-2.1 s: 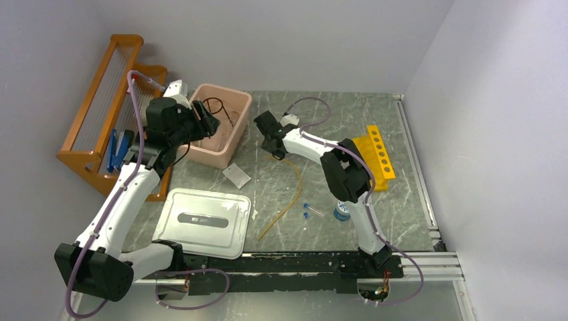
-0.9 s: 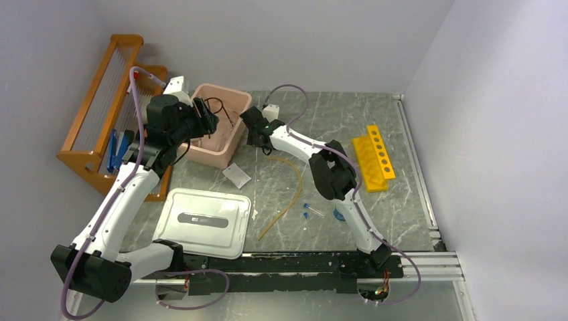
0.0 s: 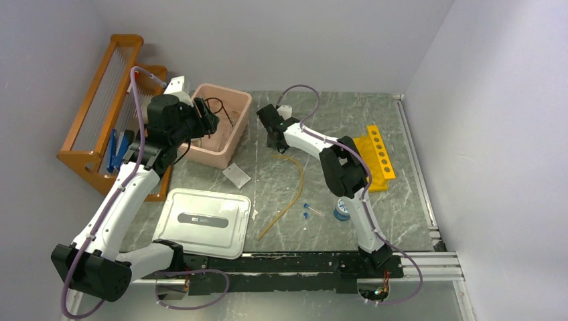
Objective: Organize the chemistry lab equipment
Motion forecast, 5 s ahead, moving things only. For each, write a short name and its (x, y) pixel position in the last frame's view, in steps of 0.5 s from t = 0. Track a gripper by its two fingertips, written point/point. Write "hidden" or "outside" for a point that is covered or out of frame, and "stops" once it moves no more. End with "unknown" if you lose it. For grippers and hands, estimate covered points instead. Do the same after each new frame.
test tube brush: (265, 153) (263, 133) (260, 109) (257, 113) (255, 117) (245, 118) (231, 120) (229, 122) (227, 125) stops
robot's left gripper: (203, 120)/(218, 118) (206, 120)/(222, 118) (229, 126)/(244, 125) (252, 132)/(259, 132) (255, 137)/(255, 137) (232, 113)/(232, 113) (224, 135)/(224, 136) (221, 130)/(227, 131) (213, 110)/(226, 112) (195, 112)/(211, 112) (189, 105)/(206, 105)
robot's right gripper: (274, 146)/(281, 146) (273, 146)/(273, 146) (259, 114)/(259, 114) (252, 123)/(252, 123) (249, 121)/(253, 123) (266, 109)/(275, 114) (268, 121)/(279, 125) (268, 127)/(279, 131) (247, 168)/(263, 167) (231, 178)/(246, 173) (250, 177)/(254, 175)

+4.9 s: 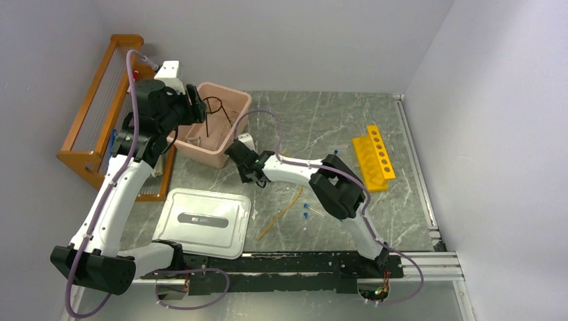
small white packet: hidden (261, 157) (257, 150) (253, 142) (251, 139) (240, 132) (210, 119) (193, 136) (197, 140) (201, 140) hidden
robot's left gripper: (189, 105)/(206, 105) (211, 124)/(227, 121) (244, 146)/(254, 142) (249, 148)/(256, 146) (247, 141)/(251, 140) (246, 134)/(246, 134) (209, 114)/(209, 114) (195, 126)/(195, 126) (194, 120)/(203, 118) (233, 115)/(248, 119) (258, 131)/(268, 138)
robot's right gripper: (247, 176)/(253, 174) (266, 173)/(268, 173) (256, 152)/(258, 152) (253, 147)/(255, 147) (251, 147)/(253, 147) (247, 145)/(260, 145) (259, 131)/(273, 131) (265, 133)/(280, 133) (277, 137)/(292, 138) (297, 162)/(311, 162) (317, 171)/(333, 172)

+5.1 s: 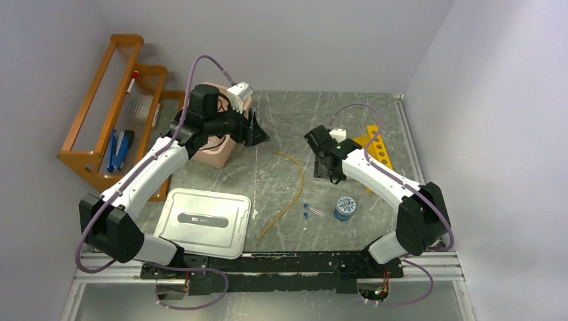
pink plastic bin: (213, 124) (213, 124) (213, 124) (213, 124) (216, 124) (235, 126) stops
clear plastic funnel: (330, 187) (330, 187) (316, 174) (303, 160) (291, 150) (283, 135) (270, 122) (252, 129) (233, 139) (228, 142) (227, 142)
robot's left gripper: (259, 131)/(269, 138) (259, 130)/(270, 137) (239, 129)/(257, 132) (222, 128)/(242, 131) (237, 134)/(242, 135) (256, 135)/(260, 136) (252, 122)/(264, 123) (184, 93)/(201, 90) (187, 102)/(207, 99) (203, 96)/(225, 96) (212, 96)/(235, 106)
robot's right gripper: (323, 175)/(338, 177) (331, 188)/(332, 188) (320, 164)/(321, 164) (307, 149)/(308, 150) (302, 144)/(303, 144) (294, 129)/(295, 130) (284, 117)/(285, 117) (237, 123)/(238, 123) (223, 135)/(229, 135) (243, 117)/(255, 117) (304, 155)/(318, 152)

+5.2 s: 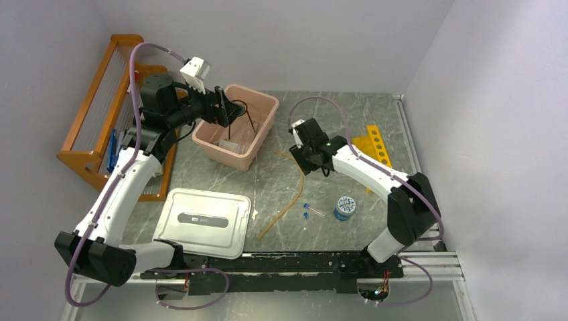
robot's left gripper: (224, 98)/(244, 108) (229, 98)/(248, 106) (231, 92)/(250, 100) (234, 93)/(253, 100) (238, 102)/(256, 108) (264, 125)/(278, 133) (288, 134)/(296, 139) (293, 137)/(295, 139) (289, 138)/(290, 141) (283, 131)/(291, 144) (272, 124)/(287, 138)
robot's right gripper: (306, 168)/(317, 161) (306, 177)/(314, 166) (313, 183)/(317, 176) (311, 181)/(313, 178) (303, 150)/(306, 146) (294, 118)/(297, 116) (289, 107)/(292, 105) (290, 103)/(301, 102) (294, 111)/(305, 112) (302, 112)/(306, 113) (351, 95)/(356, 96)

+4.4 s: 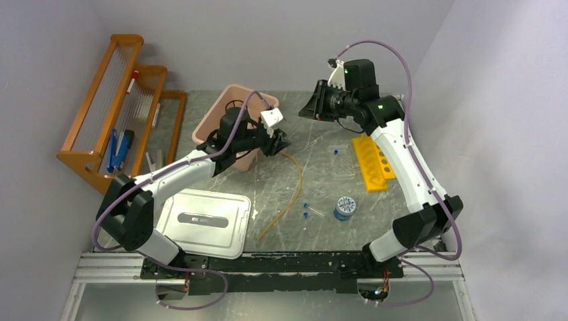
robot's left gripper: (286, 135)/(291, 143) (273, 123)/(287, 138) (269, 129)/(283, 143) (268, 132)/(282, 146) (269, 133)/(283, 147) (270, 135)/(283, 148) (269, 134)/(283, 148) (270, 133)/(284, 144) (298, 173)/(308, 180) (296, 189)/(302, 192) (299, 192)/(299, 192)
robot's right gripper: (301, 114)/(305, 114) (340, 95)/(346, 96) (384, 104)/(389, 105) (387, 107)/(392, 108) (383, 110)/(388, 111) (374, 119)/(378, 121) (366, 118)/(377, 122) (371, 99)/(389, 107) (361, 126)/(369, 130) (360, 133)/(367, 137) (359, 136)/(365, 139)

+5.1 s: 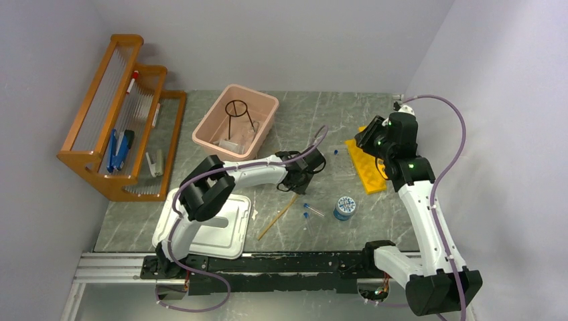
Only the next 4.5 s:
amber rubber tubing: (294, 192) (290, 171) (259, 136) (227, 118) (226, 131) (230, 136) (232, 138) (233, 139) hidden hidden
robot's left gripper: (299, 192)/(299, 192) (303, 152)/(303, 152) (274, 95)/(274, 95) (245, 85)/(245, 85) (250, 105)/(250, 105) (259, 112)/(259, 112) (254, 107)/(266, 114) (251, 97)/(267, 106) (275, 152)/(286, 160) (264, 146)/(278, 152)
robot's right gripper: (357, 136)/(364, 139) (360, 126)/(366, 130) (358, 119)/(363, 121) (355, 115)/(359, 118) (355, 115)/(359, 118) (355, 116)/(359, 119) (351, 121)/(358, 125) (315, 162)/(329, 163) (308, 202)/(320, 200) (310, 211)/(319, 209)

